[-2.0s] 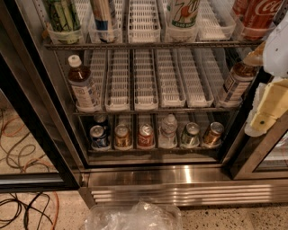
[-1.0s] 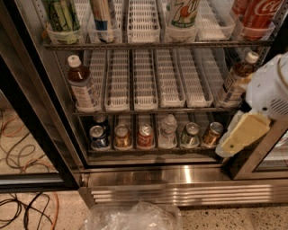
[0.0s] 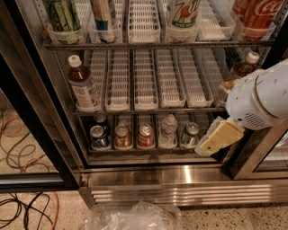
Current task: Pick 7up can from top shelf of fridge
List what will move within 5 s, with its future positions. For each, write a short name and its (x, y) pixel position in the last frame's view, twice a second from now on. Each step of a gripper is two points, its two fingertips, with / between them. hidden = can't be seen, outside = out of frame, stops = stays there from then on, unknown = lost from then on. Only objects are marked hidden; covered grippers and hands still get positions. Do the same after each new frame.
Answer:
robot gripper: (198, 152)/(219, 87) (190, 152)/(218, 89) (168, 151)/(207, 95) (151, 148)/(196, 101) (144, 142)/(194, 106) (147, 133)/(200, 101) (148, 130)/(203, 100) (151, 134)/(202, 101) (156, 140)/(200, 105) (145, 141)/(186, 104) (144, 143)/(184, 106)

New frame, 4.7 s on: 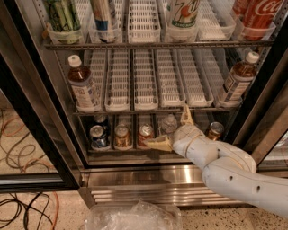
robot gripper: (144, 142)/(185, 105) (144, 143)/(183, 106) (145, 148)/(185, 109) (146, 155)/(189, 113) (146, 156)/(190, 113) (145, 152)/(191, 111) (134, 142)/(186, 114) (125, 134)/(180, 116) (128, 129)/(185, 113) (133, 121)/(194, 108) (142, 111)/(209, 102)

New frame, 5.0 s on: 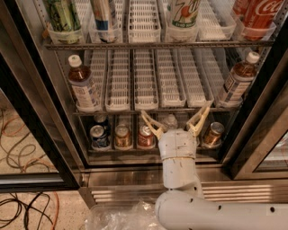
robot gripper: (142, 111)/(209, 102) (142, 110)/(211, 100) (139, 103)/(210, 94) (138, 88)/(212, 82) (138, 83)/(213, 76) (138, 74)/(217, 70) (138, 66)/(220, 63) (136, 60)/(222, 57) (137, 60)/(224, 56) (138, 60)/(225, 56) (137, 58)/(225, 50)

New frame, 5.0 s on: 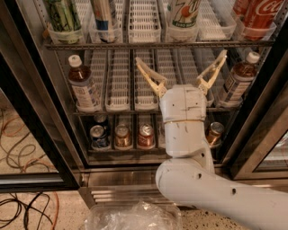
robot gripper: (137, 58)/(225, 50) (136, 53)/(226, 45) (135, 48)/(226, 39) (135, 42)/(227, 34) (136, 35)/(227, 30) (141, 23)/(223, 19) (154, 14)/(209, 13) (149, 16)/(215, 12) (148, 10)/(215, 7) (150, 6)/(216, 4) (152, 3)/(216, 2)

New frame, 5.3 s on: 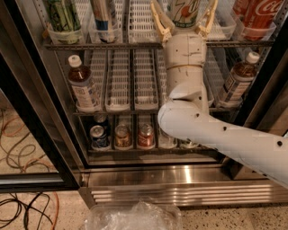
white 7up can: (183, 13) (183, 13) (183, 13) (184, 13) (186, 12) (186, 12) (186, 11) (190, 3) (191, 0) (195, 1) (196, 2)
robot gripper: (153, 0)/(216, 0) (153, 0)/(217, 0) (155, 0)/(219, 0) (162, 0)/(213, 0) (168, 0)/(207, 0) (168, 0)/(207, 0) (169, 0)/(207, 0) (171, 0)/(211, 0) (171, 0)/(213, 0) (172, 0)/(218, 0) (172, 0)/(220, 0)

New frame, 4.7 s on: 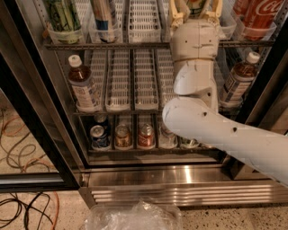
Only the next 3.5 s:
white 7up can: (196, 1) (196, 2) (197, 3) (196, 9) (190, 23) (182, 41) (167, 66) (155, 92)
robot gripper: (173, 0)/(219, 0) (172, 0)/(221, 0) (171, 0)/(222, 0) (169, 4)/(221, 2) (167, 15)/(216, 9) (160, 31)/(207, 22) (145, 57)/(191, 47) (134, 85)/(177, 75)

